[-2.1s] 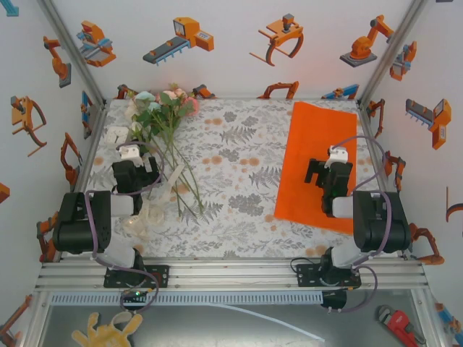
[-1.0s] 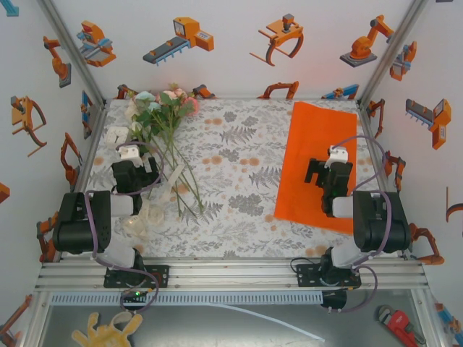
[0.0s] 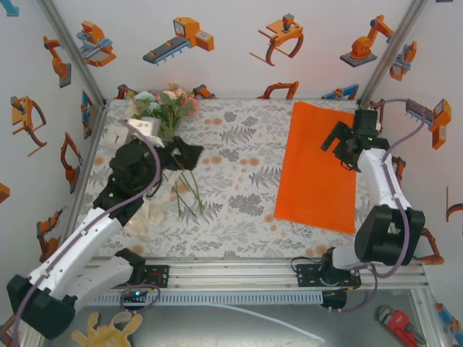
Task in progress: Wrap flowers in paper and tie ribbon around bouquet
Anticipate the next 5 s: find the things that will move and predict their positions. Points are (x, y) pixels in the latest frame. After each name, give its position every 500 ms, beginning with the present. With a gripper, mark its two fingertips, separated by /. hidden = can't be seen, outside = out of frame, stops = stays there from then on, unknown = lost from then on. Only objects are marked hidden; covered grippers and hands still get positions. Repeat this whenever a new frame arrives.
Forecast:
orange wrapping paper: (320, 168) (318, 165) (316, 163) (315, 161) (314, 158) stops
robot's left gripper: (172, 134)/(195, 137) (206, 164)/(226, 175) (195, 168)/(218, 176) (195, 171)/(218, 178) (206, 170)/(227, 180) (207, 165)/(227, 173) stops
robot's right gripper: (334, 140)/(356, 155) (345, 186)/(359, 205) (345, 191)/(350, 198) (348, 186)/(354, 196) (345, 202)/(355, 218) (350, 206)/(350, 207) (351, 201)/(352, 203) (351, 202)/(352, 204) (351, 202)/(352, 204) (346, 200)/(352, 208) (348, 207)/(356, 218)

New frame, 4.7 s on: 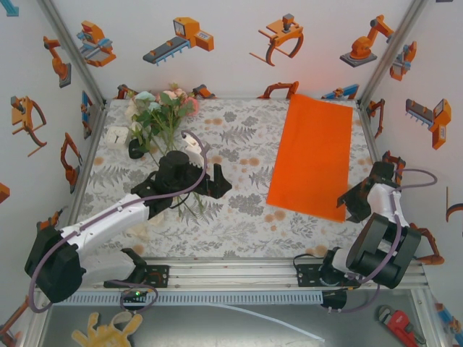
orange wrapping paper: (313, 158) (313, 158) (312, 157) (312, 157) (311, 157) (311, 158) (310, 158) (290, 152) (266, 166) (263, 169) (260, 169)
robot's left gripper: (210, 167)/(230, 174) (209, 166)/(229, 173) (210, 167)/(230, 174) (210, 167)/(229, 174) (210, 168)/(229, 175) (210, 168)/(230, 175) (209, 168)/(229, 174) (170, 167)/(193, 170) (194, 158)/(216, 158) (226, 154)/(242, 158) (212, 163)/(230, 168)
robot's right gripper: (349, 202)/(357, 213) (349, 208)/(354, 215) (351, 209)/(351, 209) (353, 210)/(354, 213) (353, 209)/(357, 215) (353, 210)/(354, 211) (346, 183)/(346, 183) (207, 121)/(216, 121) (278, 131)/(299, 142) (270, 163)/(283, 171) (269, 166)/(284, 174)

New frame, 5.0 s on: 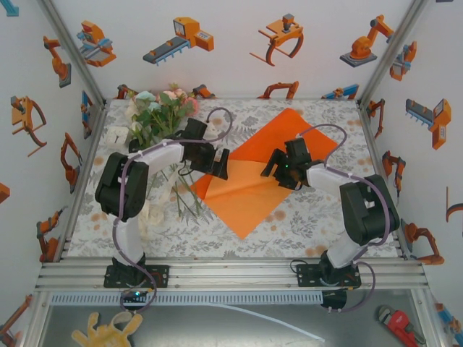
orange wrapping paper: (260, 169) (262, 169) (256, 156) (250, 142) (266, 160) (271, 169) (269, 163) stops
robot's left gripper: (212, 163)/(230, 168) (226, 167)/(232, 168) (215, 142)/(215, 142) (173, 134)/(173, 134) (163, 153)/(172, 142) (208, 139)/(221, 134) (221, 150)/(234, 146) (222, 151)/(234, 146) (201, 120)/(216, 115) (160, 132)/(177, 127) (164, 134)/(178, 132)
robot's right gripper: (269, 166)/(284, 174) (269, 165)/(284, 174) (256, 162)/(273, 169) (276, 171)/(286, 178) (292, 184)/(304, 194) (289, 166)/(304, 176) (298, 172)/(312, 181) (303, 166)/(318, 174) (298, 137)/(316, 145) (281, 151)/(299, 157) (283, 155)/(301, 161)

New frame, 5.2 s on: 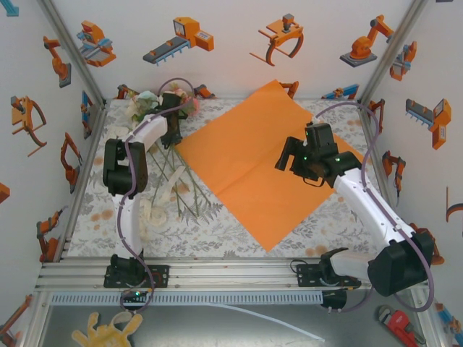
bunch of pink and blue flowers: (171, 129) (172, 127) (194, 105) (221, 77) (253, 93) (266, 111) (266, 121) stops
pink rose stem: (171, 134) (171, 134) (171, 134) (171, 134) (171, 134) (171, 134) (171, 134) (171, 134) (171, 134) (173, 135) (180, 135)
robot's left gripper: (169, 134)/(175, 133) (171, 132)/(174, 131) (163, 96)/(167, 95) (207, 85)/(210, 84) (256, 107)/(259, 106) (265, 113)/(267, 112) (258, 111)/(266, 108) (172, 90)/(186, 85) (121, 173)/(146, 160) (125, 178)/(150, 166) (127, 176)/(151, 164)
robot's right gripper: (283, 155)/(302, 162) (283, 155)/(302, 162) (284, 154)/(302, 162) (290, 153)/(308, 162) (309, 159)/(328, 170) (306, 165)/(325, 174) (305, 168)/(325, 176) (254, 150)/(274, 151) (178, 148)/(195, 141) (180, 150)/(185, 148) (189, 145)/(189, 145)

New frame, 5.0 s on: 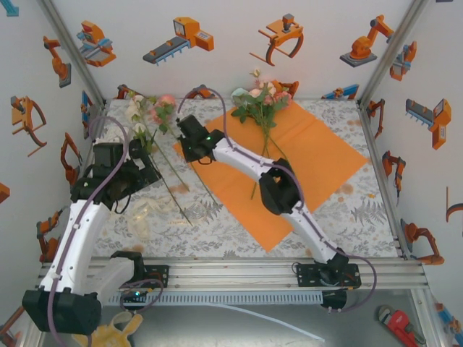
pink rose stem: (175, 136) (251, 118) (275, 118) stops
white rose with dark stem: (155, 163) (155, 163) (155, 163) (155, 163) (155, 162) (168, 148) (225, 97) (244, 117) (249, 123) stops
robot's left gripper: (127, 177)/(151, 164) (132, 170)/(155, 157) (135, 170)/(157, 157) (138, 152)/(154, 142) (146, 154)/(155, 148) (158, 134)/(158, 134) (232, 80)/(232, 80) (247, 105)/(258, 101) (195, 84)/(213, 77) (103, 163)/(126, 150) (101, 203)/(127, 187)
robot's right gripper: (186, 146)/(186, 146) (255, 126)/(255, 126) (267, 133)/(273, 132) (271, 115)/(284, 116) (286, 137)/(301, 139) (287, 138)/(302, 141) (293, 139)/(308, 142) (300, 150)/(314, 153) (272, 144)/(287, 145) (166, 151)/(178, 144) (163, 160)/(170, 155)

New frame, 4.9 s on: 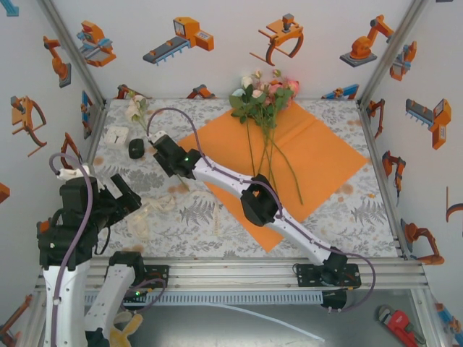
cream flower stem: (148, 132) (150, 133) (158, 135) (183, 145) (207, 155) (207, 155) (207, 155) (209, 146) (236, 125) (271, 112) (271, 117)
robot's left gripper: (101, 202)/(127, 186) (101, 201)/(128, 185) (104, 196)/(131, 179) (109, 192)/(134, 176) (115, 190)/(139, 174) (123, 188)/(146, 175) (129, 186)/(152, 175) (128, 186)/(151, 175) (129, 185)/(152, 175) (130, 184)/(153, 173) (136, 183)/(157, 171)
robot's right gripper: (163, 159)/(171, 154) (169, 159)/(169, 159) (175, 149)/(175, 149) (209, 147)/(209, 147) (209, 166)/(216, 163) (203, 155)/(208, 153) (205, 156)/(208, 154) (206, 152)/(207, 152) (229, 118)/(229, 118) (271, 113)/(272, 113) (268, 112)/(278, 110)

